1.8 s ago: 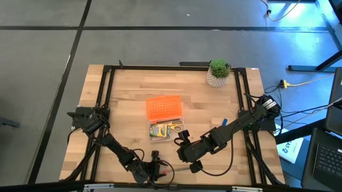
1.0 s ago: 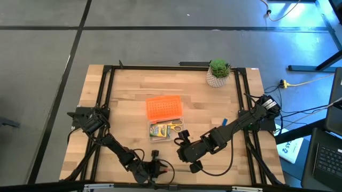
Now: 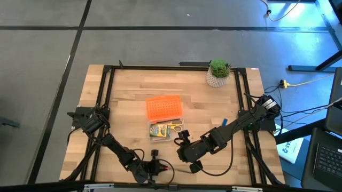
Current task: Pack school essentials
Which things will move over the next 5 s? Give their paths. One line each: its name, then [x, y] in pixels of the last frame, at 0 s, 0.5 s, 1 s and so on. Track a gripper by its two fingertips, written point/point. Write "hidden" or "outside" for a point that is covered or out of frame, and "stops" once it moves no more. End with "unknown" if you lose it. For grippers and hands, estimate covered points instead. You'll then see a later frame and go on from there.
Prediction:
pencil with pink eraser cap: [177, 170] [177, 170] [176, 165] [174, 150] [171, 136] [169, 131] [167, 128] [166, 126] [165, 124] stops
robot's left gripper: [167, 167]/[167, 168] [167, 168]/[167, 169] [164, 164]/[164, 165] [160, 156]/[160, 157] [161, 137]/[161, 138] [160, 125]/[160, 126] [158, 126]/[158, 127] [155, 124]/[156, 125] [156, 122]/[156, 123] [155, 122]/[156, 126] [155, 122]/[156, 127]
robot's right gripper: [179, 156]/[177, 152] [179, 156]/[177, 152] [179, 156]/[177, 152] [179, 156]/[177, 152] [175, 146]/[175, 141] stops

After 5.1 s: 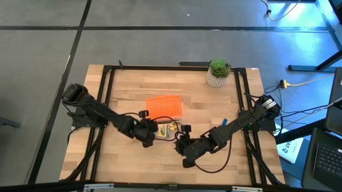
robot's left gripper: [154, 124]/[155, 128] [150, 131]/[151, 136] [149, 131]/[150, 136] [157, 125]/[157, 130] [166, 121]/[166, 126] [167, 117]/[167, 122] stops
robot's right gripper: [175, 148]/[174, 143] [186, 143]/[187, 139] [210, 124]/[213, 121] [221, 122]/[225, 121] [220, 124]/[224, 123] [219, 124]/[223, 124] [221, 127]/[225, 128] [228, 130]/[233, 132] [224, 125]/[236, 131] [224, 127]/[237, 134] [218, 120]/[230, 126]

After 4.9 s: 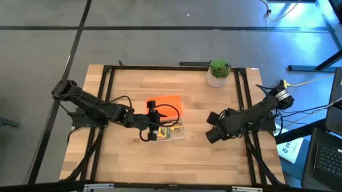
robot's right gripper: [219, 121]/[231, 127] [217, 120]/[229, 126] [220, 120]/[230, 126] [220, 120]/[230, 126] [219, 120]/[230, 125] [220, 120]/[228, 123] [222, 120]/[226, 122] [221, 120]/[225, 121] [221, 120]/[225, 121] [221, 120]/[224, 120] [213, 118]/[216, 117]

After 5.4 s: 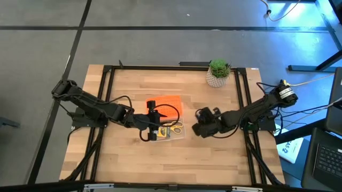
robot's left gripper: [167, 117]/[167, 122] [166, 123]/[166, 128] [164, 127]/[164, 132] [164, 127]/[164, 132] [164, 127]/[164, 132] [165, 124]/[164, 129] [152, 111]/[152, 111] [141, 107]/[141, 107] [131, 102]/[131, 102] [128, 102]/[128, 102] [131, 106]/[131, 106]
robot's right gripper: [199, 118]/[201, 117] [182, 127]/[182, 124] [176, 135]/[176, 133] [176, 134]/[176, 131] [176, 136]/[177, 130] [176, 133]/[177, 129] [191, 116]/[191, 116] [203, 112]/[203, 112] [213, 111]/[213, 111] [223, 106]/[223, 106] [221, 110]/[221, 110]

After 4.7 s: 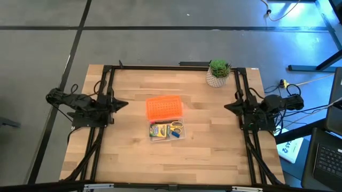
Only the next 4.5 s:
robot's left gripper: [128, 103]/[128, 103] [132, 107]/[132, 107] stops
robot's right gripper: [224, 106]/[224, 106] [217, 113]/[217, 113] [216, 116]/[216, 116] stops

